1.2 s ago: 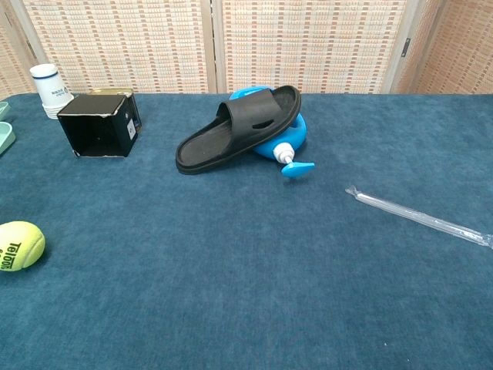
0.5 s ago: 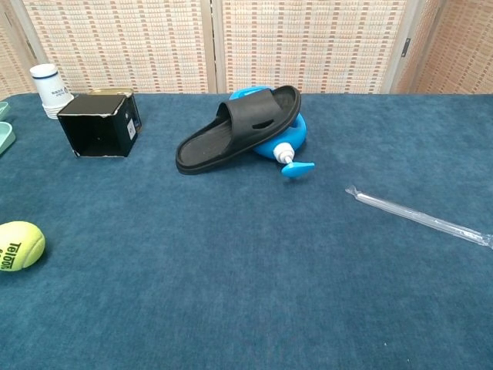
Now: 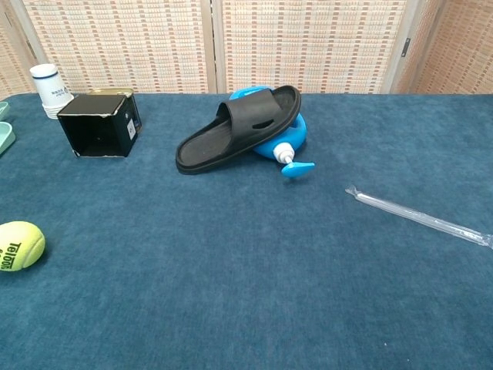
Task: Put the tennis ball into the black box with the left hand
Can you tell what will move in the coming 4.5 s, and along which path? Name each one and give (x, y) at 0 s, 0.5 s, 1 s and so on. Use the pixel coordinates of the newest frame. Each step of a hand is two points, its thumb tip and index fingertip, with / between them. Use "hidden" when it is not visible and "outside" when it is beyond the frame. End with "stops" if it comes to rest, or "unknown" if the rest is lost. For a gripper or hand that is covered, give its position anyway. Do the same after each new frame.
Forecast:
yellow tennis ball: (17, 246) (17, 246) (17, 246) (17, 246) (20, 240) (37, 213) (56, 180) (87, 144) (103, 132) (102, 132)
left robot hand: outside outside (4, 298)/(0, 291) (9, 290)/(3, 286) (22, 274)/(11, 273) (50, 240)/(37, 240) (72, 193)/(62, 196) (103, 181)/(100, 165) (105, 174)/(107, 147) (102, 180)/(109, 159)

